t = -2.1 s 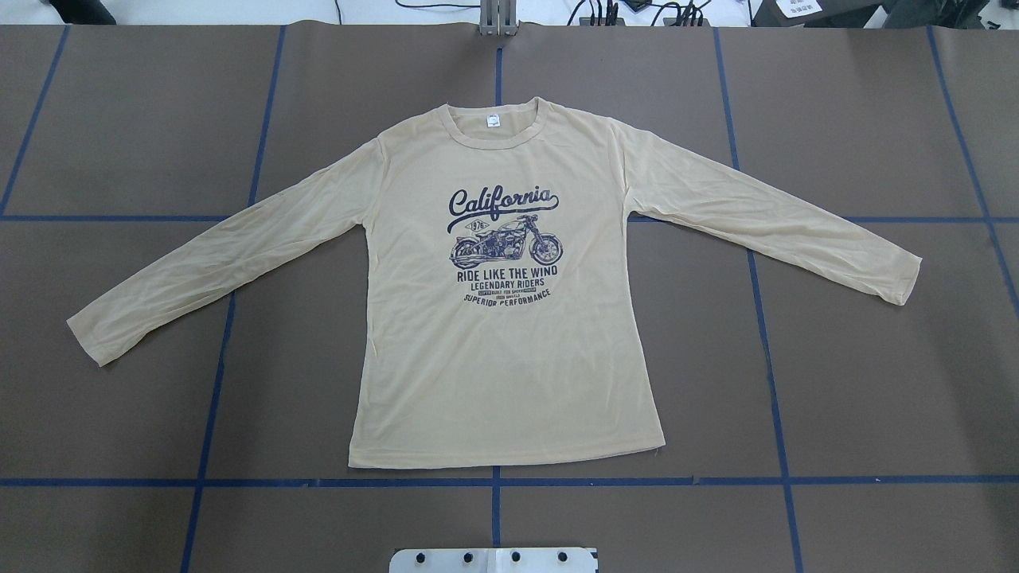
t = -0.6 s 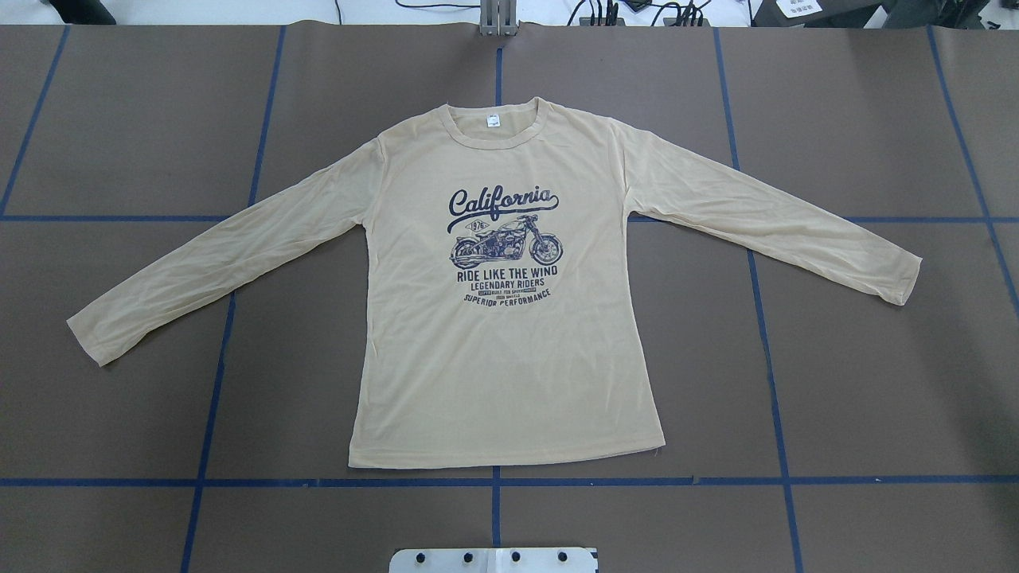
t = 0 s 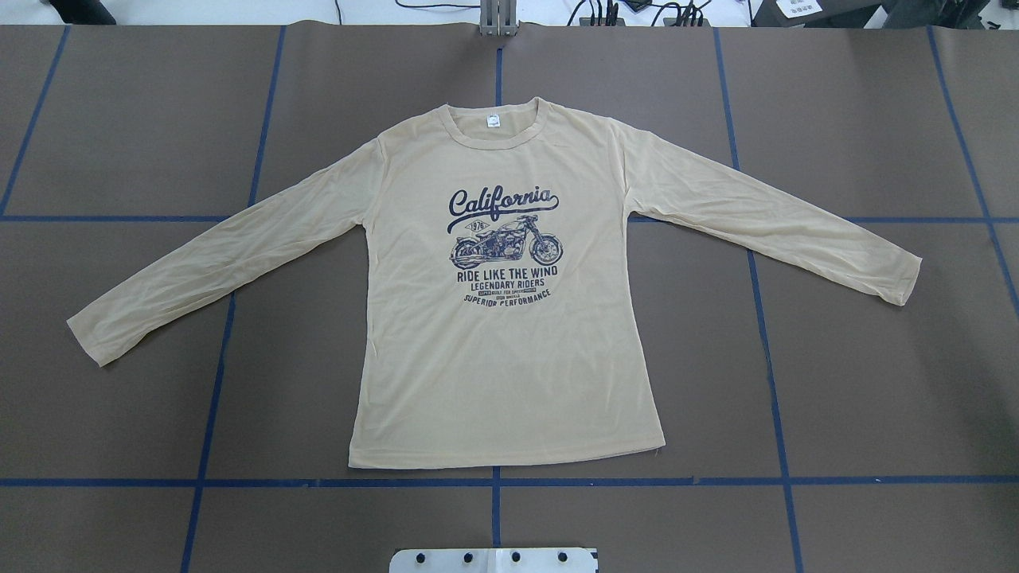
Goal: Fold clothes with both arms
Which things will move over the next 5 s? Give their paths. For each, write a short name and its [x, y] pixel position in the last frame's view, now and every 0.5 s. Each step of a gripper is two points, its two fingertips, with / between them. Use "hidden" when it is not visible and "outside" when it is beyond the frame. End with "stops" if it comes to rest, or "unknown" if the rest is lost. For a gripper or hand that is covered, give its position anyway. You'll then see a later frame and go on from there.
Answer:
robot's right gripper: outside [926, 233]/[977, 220] [902, 257]/[945, 249] [888, 262]/[926, 255] [891, 260]/[920, 255] [899, 262]/[920, 258] [901, 264]/[926, 259] [910, 262]/[917, 260] [904, 251]/[904, 251] [878, 204]/[878, 204] [732, 136]/[732, 136]

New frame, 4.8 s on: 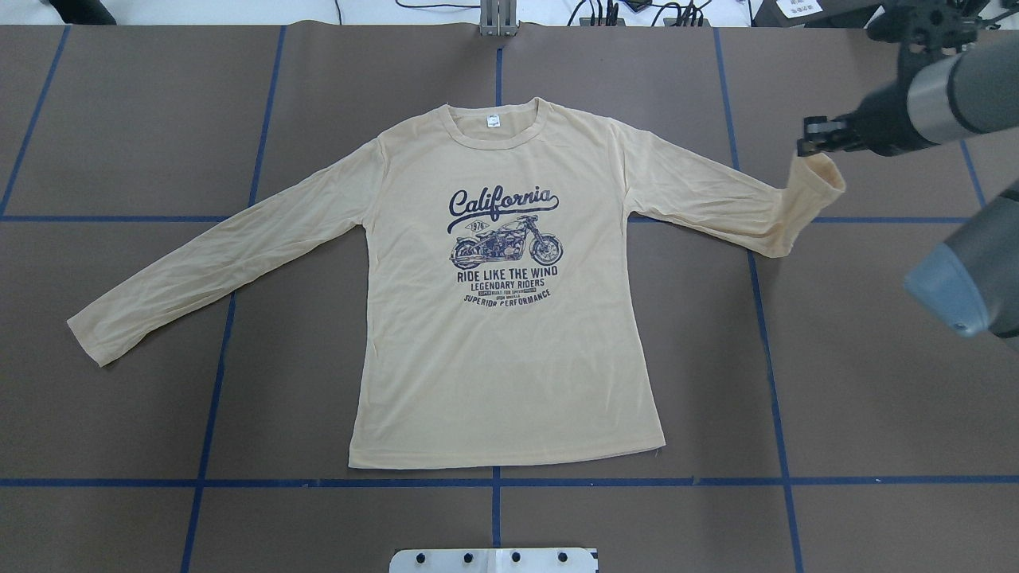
beige long-sleeve shirt: [490, 275] [472, 277] [462, 279] [456, 284] stops
robot's left gripper: outside outside outside outside outside outside outside outside [8, 212]/[64, 227] [32, 276]/[88, 283] [38, 294]/[86, 300]
robot's right gripper: [795, 150]/[795, 150] [592, 110]/[592, 110] [432, 71]/[432, 71] [343, 119]/[343, 119] [321, 132]/[323, 132] [322, 98]/[371, 106] [384, 48]/[458, 56] [605, 77]/[679, 69] [830, 125]/[900, 103] [909, 152]/[976, 129] [915, 157]/[981, 134]

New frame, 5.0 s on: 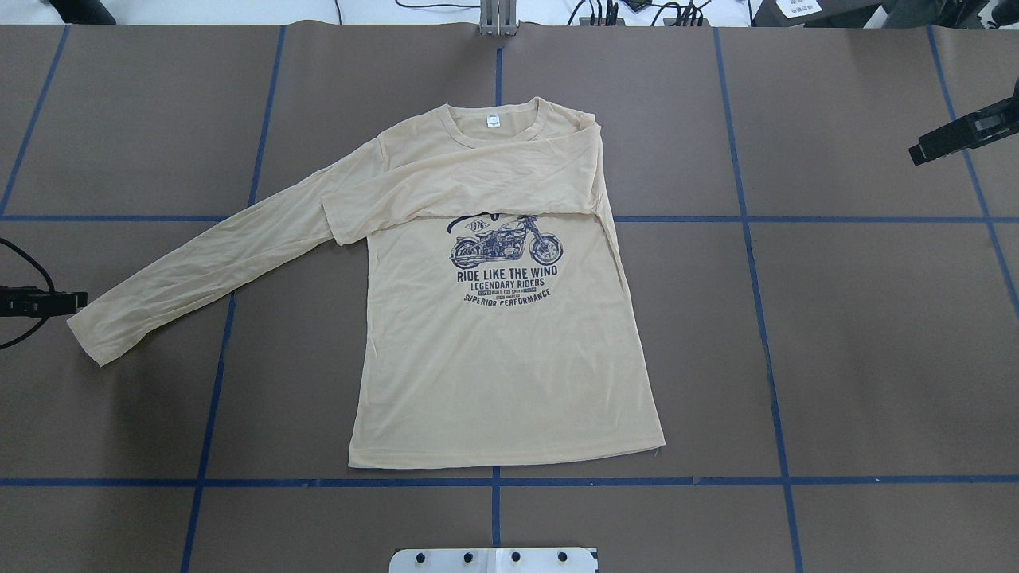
beige long-sleeve shirt: [455, 285] [455, 285] [455, 285] [455, 285] [455, 285] [455, 285] [455, 285] [464, 280] [479, 280] [493, 283] [495, 284]
robot's left gripper: [38, 294]/[86, 300] [63, 310]/[98, 315] [69, 313]/[101, 319] [68, 316]/[98, 321] [67, 318]/[94, 323] [83, 319]/[83, 319] [82, 287]/[83, 287] [168, 174]/[168, 174] [305, 104]/[305, 104] [495, 78]/[496, 77] [570, 120]/[570, 120]

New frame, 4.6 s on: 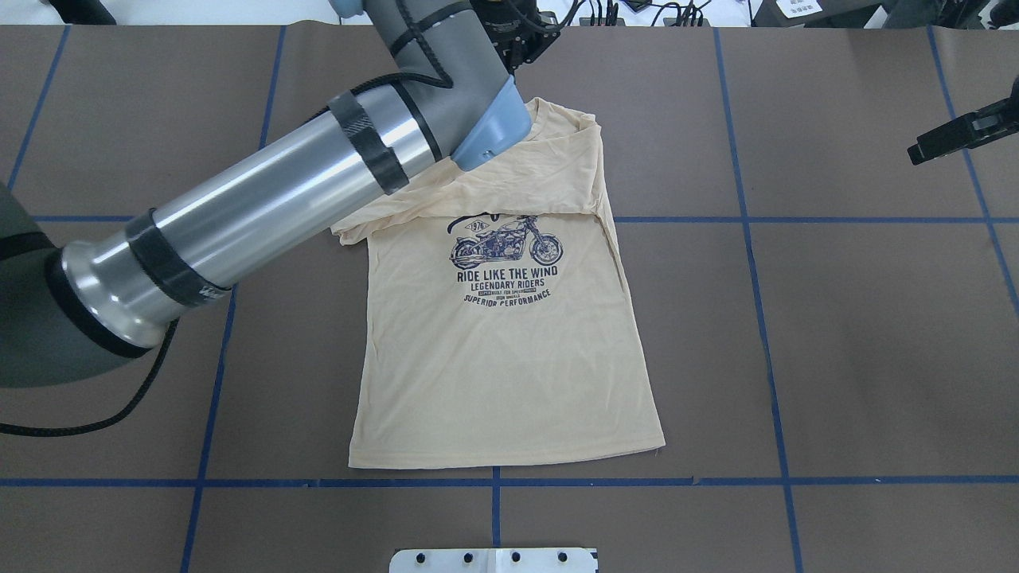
robot's left gripper: [508, 83]/[508, 82] [574, 122]/[574, 122] [589, 120]/[609, 107] [561, 143]/[620, 117] [418, 204]/[482, 193] [286, 274]/[350, 269] [264, 372]/[327, 367] [300, 421]/[357, 414] [329, 442]/[370, 438] [340, 457]/[374, 454] [344, 461]/[373, 458]
robot's right gripper: [913, 156]/[979, 134] [913, 157]/[979, 135] [912, 156]/[978, 135] [862, 160]/[927, 146] [714, 222]/[777, 217] [630, 324]/[697, 322] [626, 363]/[695, 361] stops

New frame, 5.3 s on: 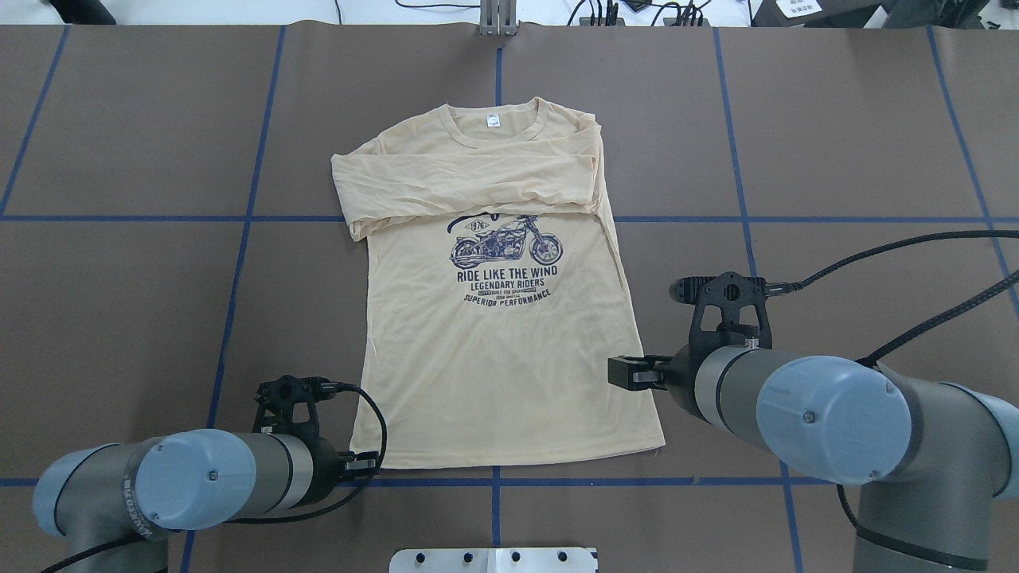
robot's left gripper: [346, 464]/[373, 462] [351, 469]/[370, 467] [362, 470]/[362, 470] [363, 467]/[364, 467] stops
robot's right gripper: [622, 365]/[691, 363] [622, 364]/[691, 362] [620, 364]/[689, 362] [620, 365]/[689, 363] [610, 386]/[675, 384] [615, 400]/[659, 398] [631, 414]/[669, 411] [632, 429]/[662, 427] [641, 432]/[667, 430] [643, 432]/[665, 431] [646, 428]/[648, 428]

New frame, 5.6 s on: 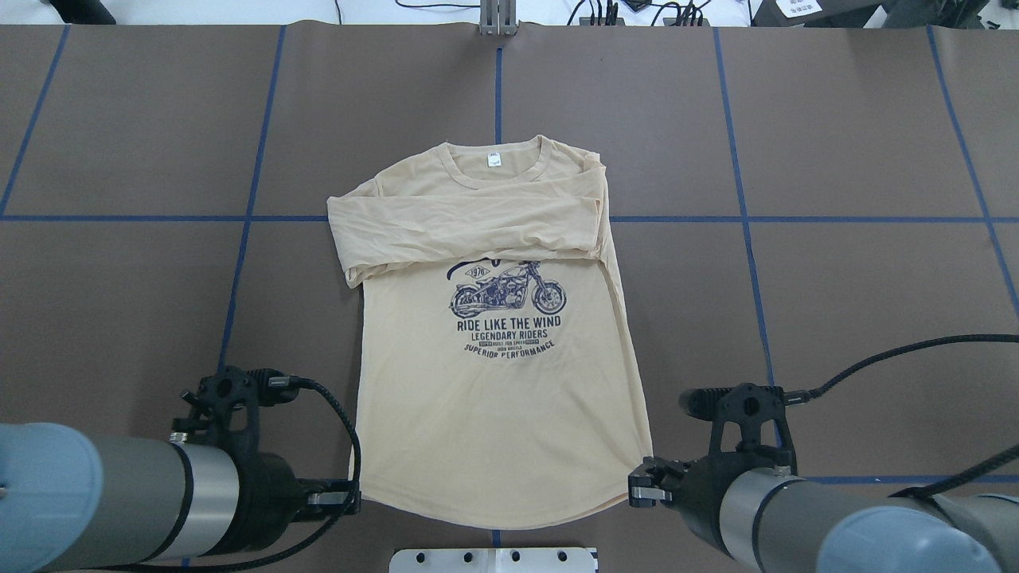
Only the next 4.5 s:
beige long-sleeve shirt: [492, 334] [494, 375] [495, 395] [493, 364] [492, 339] stops
robot's left gripper: [357, 497]/[358, 497] outside [341, 475]/[342, 475] [336, 370]/[337, 370] [333, 310]/[333, 310] [345, 278]/[346, 278] [349, 275]/[350, 275] [325, 269]/[368, 266] [308, 325]/[368, 320] [333, 394]/[390, 388]
robot's right gripper: [647, 466]/[649, 466] [694, 555]/[696, 554] [646, 446]/[648, 446] [626, 336]/[628, 336] [608, 276]/[610, 276] [613, 259]/[614, 259] [603, 256]/[606, 256] [590, 234]/[631, 236] [589, 228]/[649, 229] [590, 227]/[650, 228]

